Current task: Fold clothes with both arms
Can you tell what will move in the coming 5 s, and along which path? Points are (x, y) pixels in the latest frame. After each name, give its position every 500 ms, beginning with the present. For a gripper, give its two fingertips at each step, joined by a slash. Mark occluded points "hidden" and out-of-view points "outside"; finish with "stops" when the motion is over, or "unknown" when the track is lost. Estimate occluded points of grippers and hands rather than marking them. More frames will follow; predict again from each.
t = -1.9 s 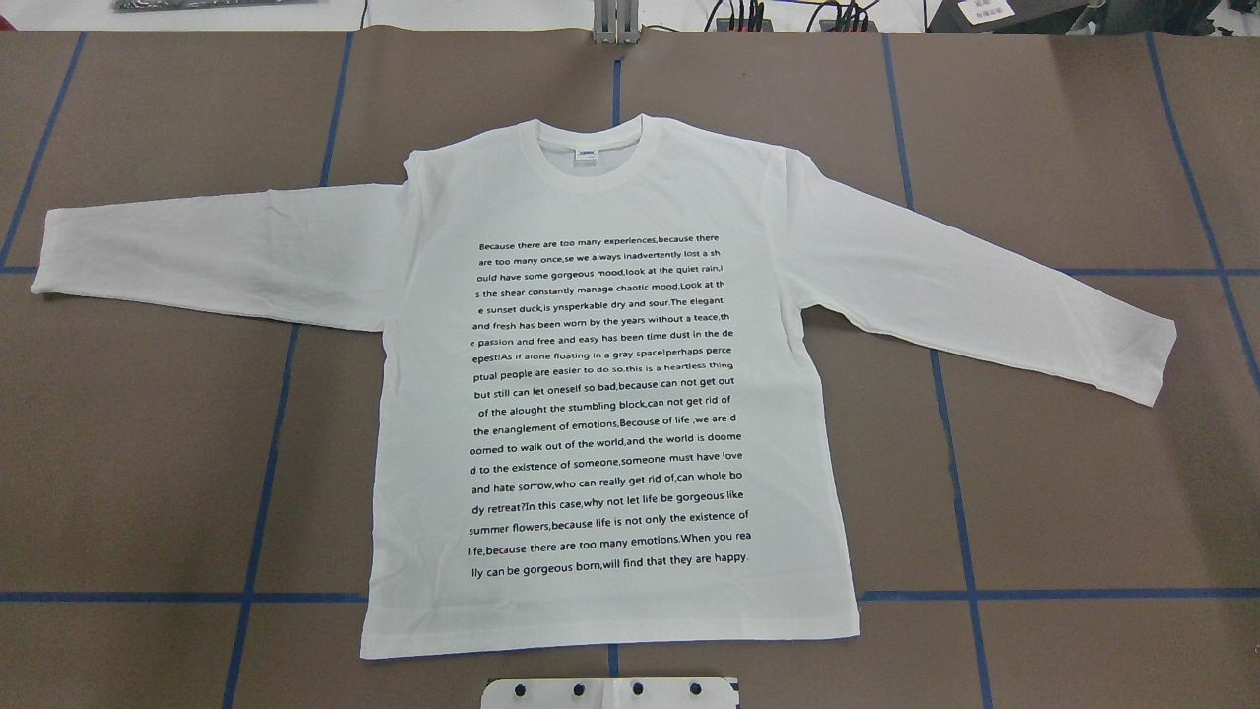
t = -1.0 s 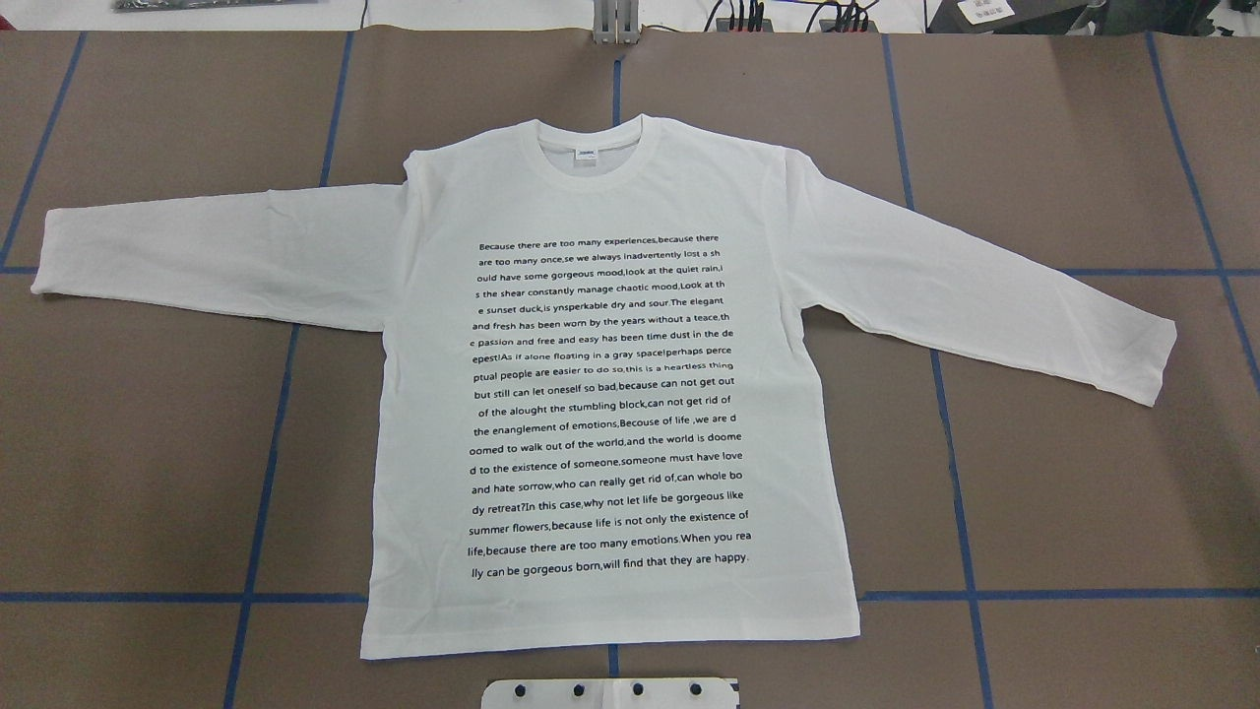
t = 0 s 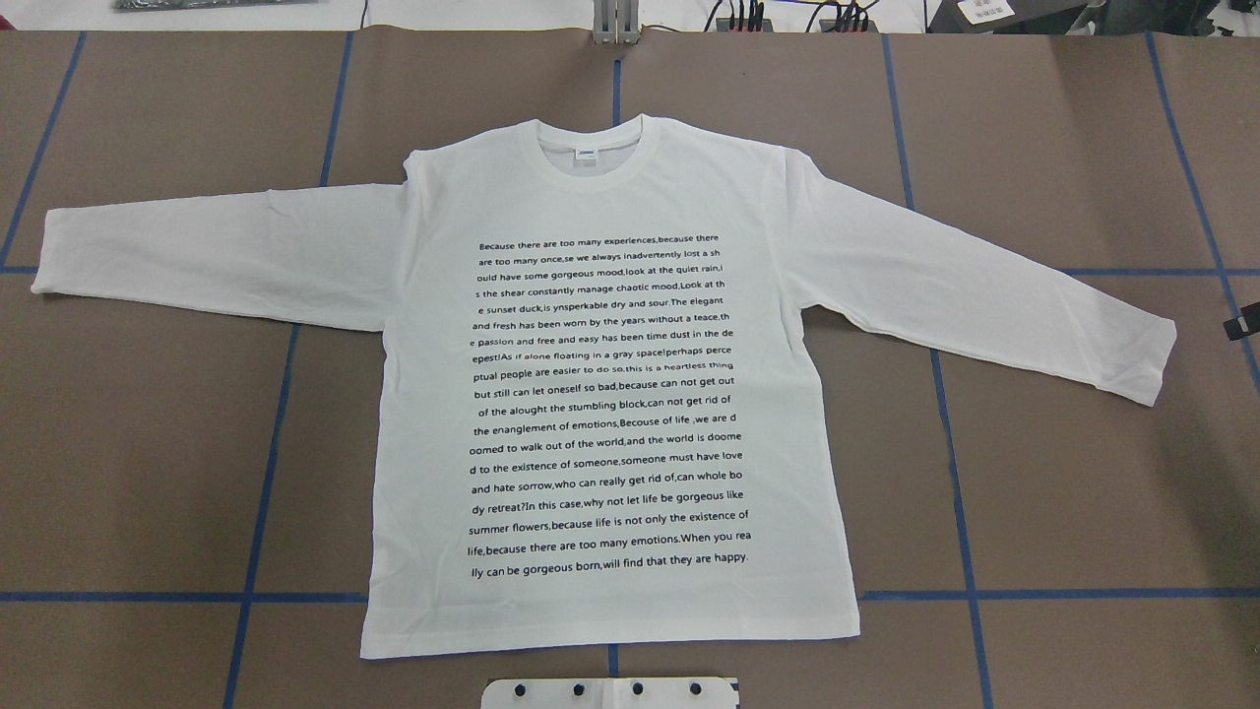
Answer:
white long-sleeve printed shirt: (602, 368) (602, 368) (602, 368) (602, 368) (602, 368) (602, 368) (602, 368) (598, 367) (573, 370) (559, 374) (557, 376)
robot's right gripper: (1222, 334)/outside (1155, 339)/(1220, 327) (1141, 333)/(1203, 321) (1139, 339)/(1200, 327) (1140, 344)/(1183, 335) (1132, 335)/(1150, 332) (1125, 317)/(1126, 317) (1035, 260)/(1036, 260) (819, 176)/(820, 176) (591, 151)/(593, 151) (482, 226)/(483, 226)

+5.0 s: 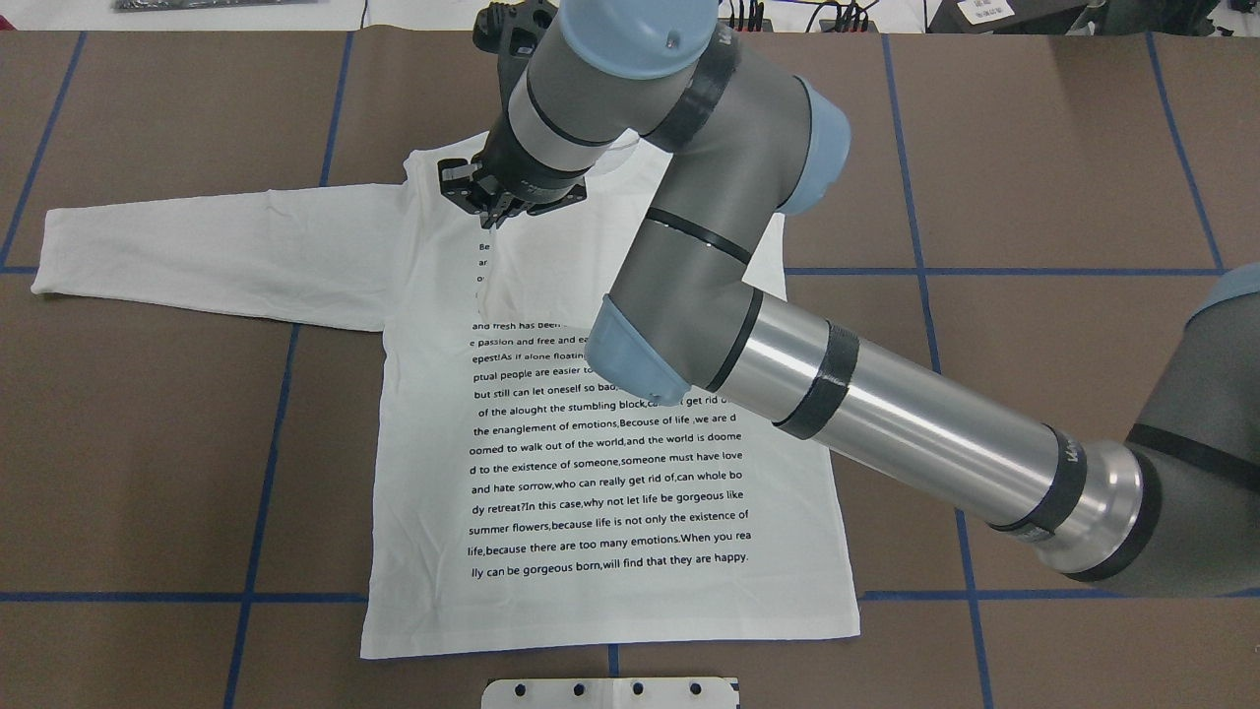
robot's left gripper: outside outside outside outside outside outside outside outside/(29, 205) outside/(58, 222) (9, 240)/(75, 242) (12, 245)/(73, 247)
robot's right gripper: (486, 221)/(488, 221) (466, 273)/(468, 273) (430, 289)/(431, 289) (403, 298)/(407, 297) (360, 293)/(422, 287) (396, 271)/(479, 277) (614, 232)/(699, 236) (830, 206)/(914, 202) (872, 205)/(956, 197) stops

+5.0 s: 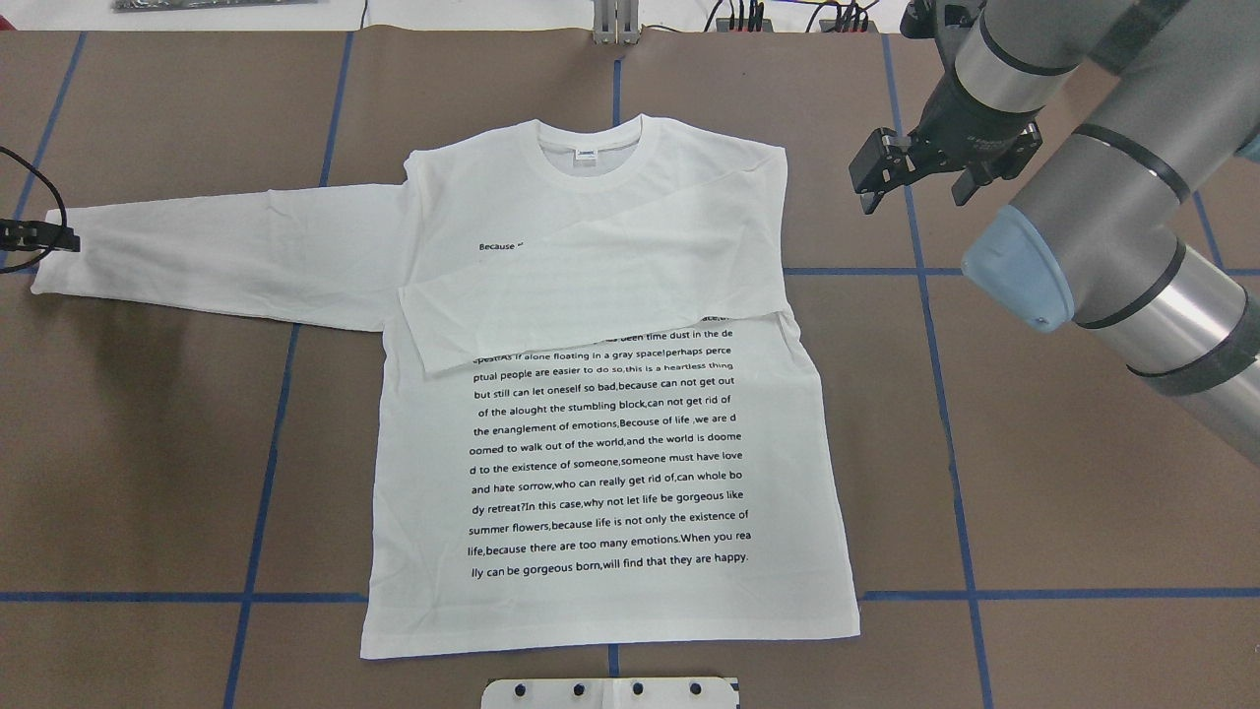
white long-sleeve printed shirt: (557, 376) (557, 376) (557, 376) (557, 376) (557, 376) (554, 375) (550, 374) (554, 374) (565, 376) (579, 383) (586, 388)
robot's left gripper: (13, 244)/(73, 246) (10, 249)/(69, 251) (10, 251)/(69, 252) (12, 252)/(68, 253) (18, 254)/(67, 254) (29, 254)/(61, 255) (54, 247)/(61, 246) (91, 244)/(92, 244) (164, 182)/(166, 182) (350, 129)/(352, 128) (607, 98)/(609, 96)
robot's right gripper: (867, 208)/(951, 200) (867, 208)/(950, 200) (867, 207)/(951, 199) (867, 206)/(951, 198) (867, 206)/(951, 198) (868, 205)/(953, 197) (870, 206)/(955, 198) (889, 219)/(974, 211) (925, 244)/(1010, 236) (954, 257)/(1039, 247) (998, 292)/(1077, 277)

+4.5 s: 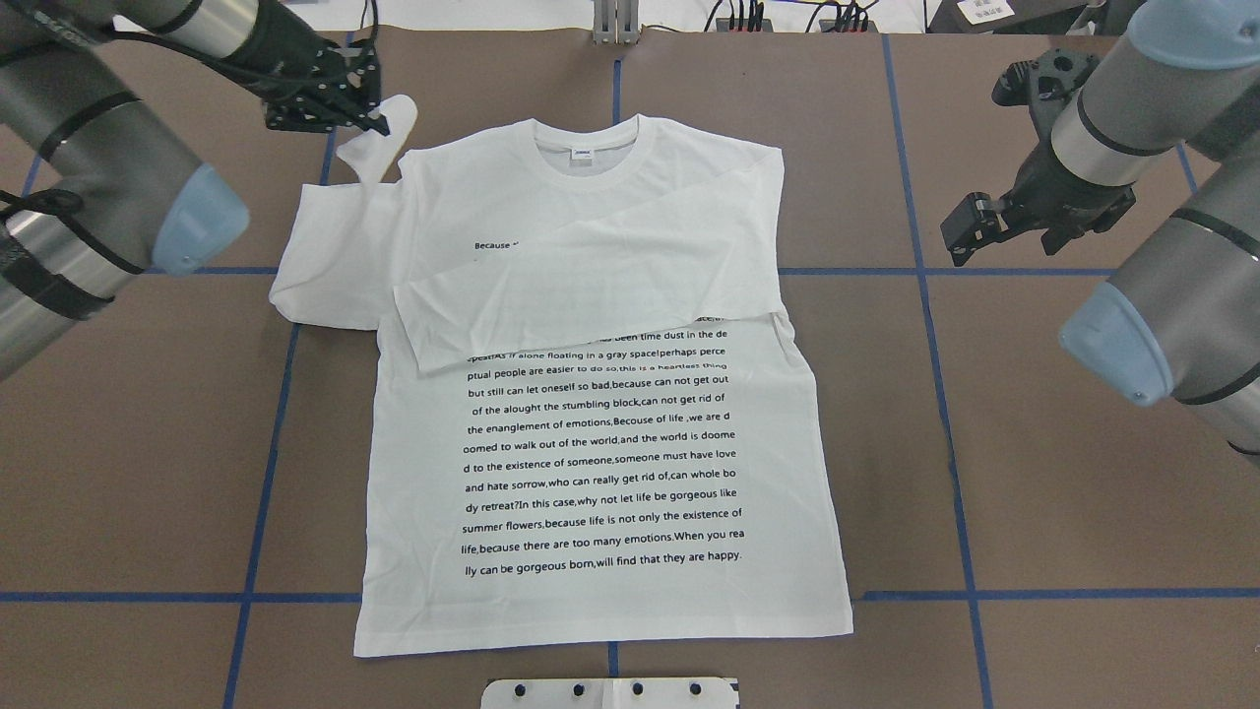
robot's left gripper: (376, 128)/(378, 127) (627, 96)/(629, 94) (706, 159)/(708, 157) (719, 221)/(721, 220) (749, 311)/(751, 310) (762, 369)/(795, 352) (708, 369)/(775, 340) (606, 328)/(677, 305) (486, 330)/(559, 315) (422, 348)/(496, 335) (419, 354)/(495, 341)
robot's right gripper: (958, 260)/(1042, 250) (1002, 295)/(1081, 279) (1013, 300)/(1091, 284) (1012, 300)/(1090, 284) (1010, 299)/(1088, 283) (1008, 298)/(1087, 282) (999, 301)/(1077, 286) (916, 344)/(992, 337) (838, 448)/(918, 447) (802, 554)/(883, 552) (793, 605)/(873, 606)

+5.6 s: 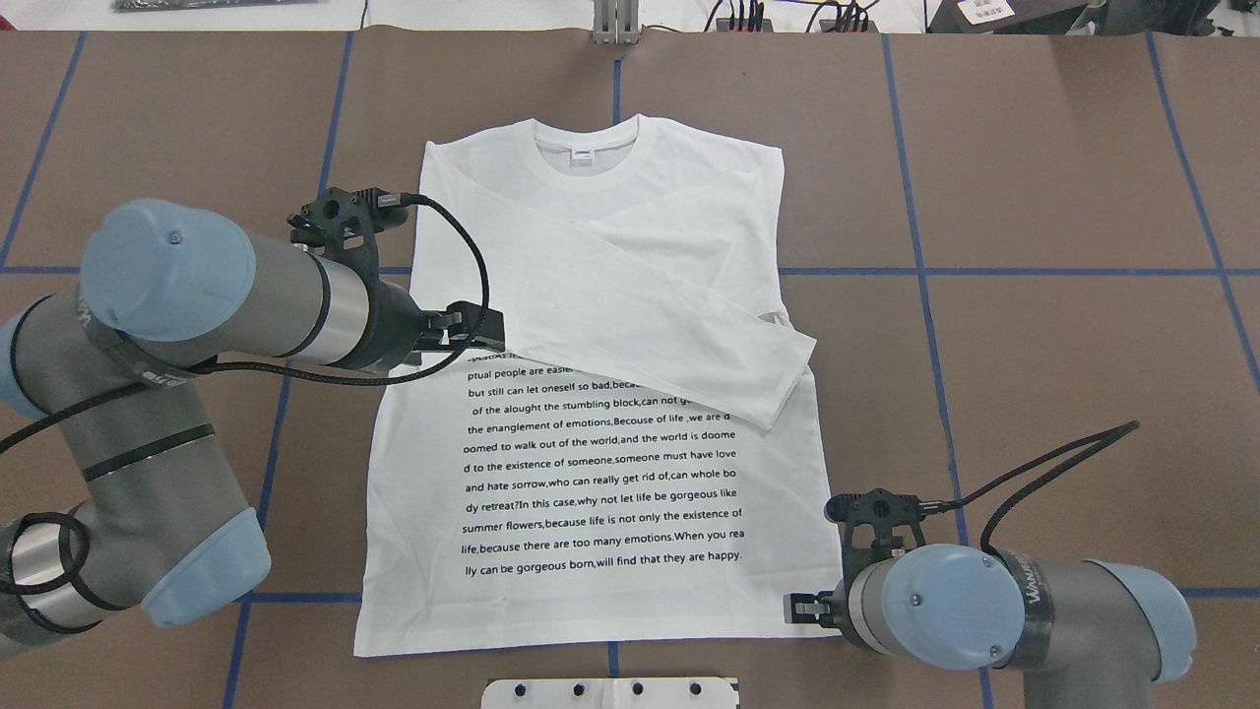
robot's left gripper: (423, 354)/(499, 342) (426, 353)/(502, 341) (429, 352)/(505, 339) (433, 350)/(509, 338) (433, 349)/(510, 337) (416, 374)/(492, 361) (390, 506)/(466, 489) (361, 593)/(437, 574) (360, 650)/(436, 630) (348, 655)/(425, 636) (339, 632)/(415, 621)
robot's right gripper: (805, 611)/(874, 612) (812, 615)/(863, 615) (815, 617)/(861, 618) (821, 619)/(857, 619) (837, 620)/(839, 620) (827, 616)/(829, 616) (815, 611)/(817, 611) (803, 606)/(805, 606) (801, 597)/(804, 597) stops

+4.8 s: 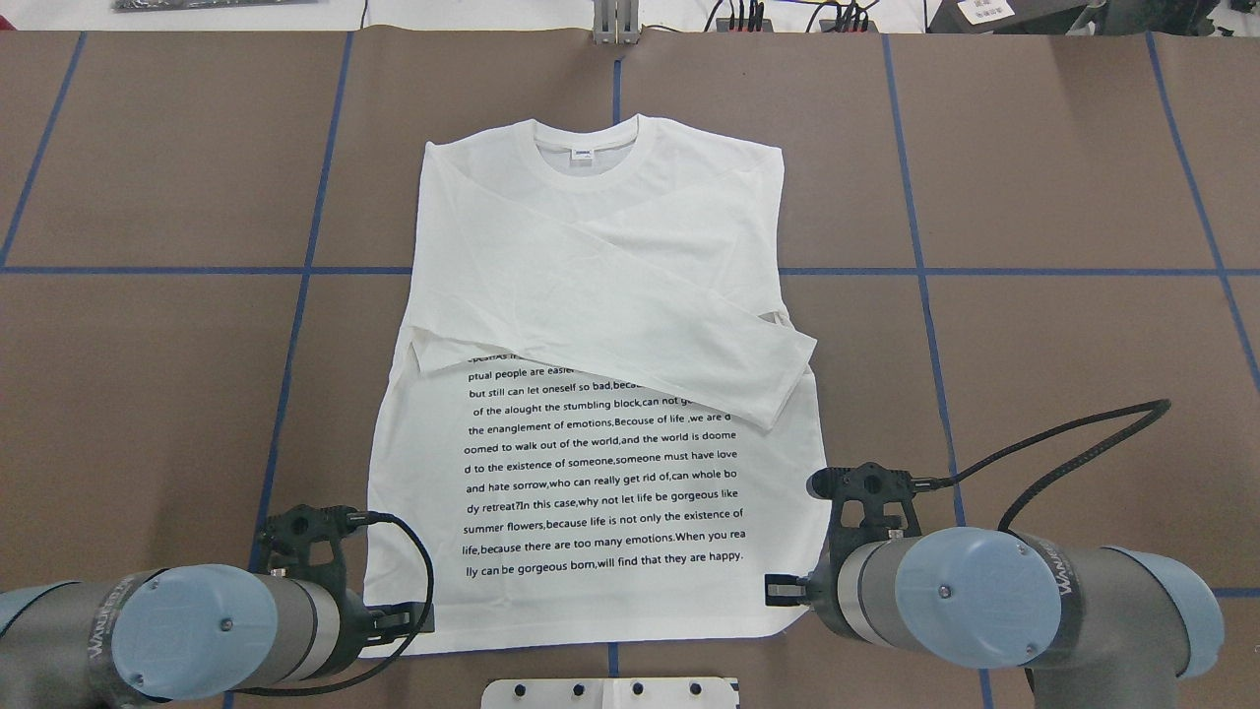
robot's left gripper: (342, 637)/(419, 624) (322, 626)/(395, 619) (330, 630)/(403, 624) (340, 626)/(412, 619) (338, 626)/(405, 620) (349, 626)/(405, 622) (355, 628)/(402, 624) (366, 630)/(400, 627) (380, 629)/(392, 628) (389, 628)/(392, 627) (380, 614)/(383, 613)
robot's right gripper: (799, 591)/(801, 591) (801, 587)/(803, 587) (803, 587)/(805, 587) (803, 586)/(805, 586) (803, 585)/(805, 585) (803, 585)/(805, 585) (804, 584)/(807, 584) (805, 584)/(808, 584) (805, 583)/(807, 583) (806, 568)/(808, 568) (808, 549)/(810, 549)

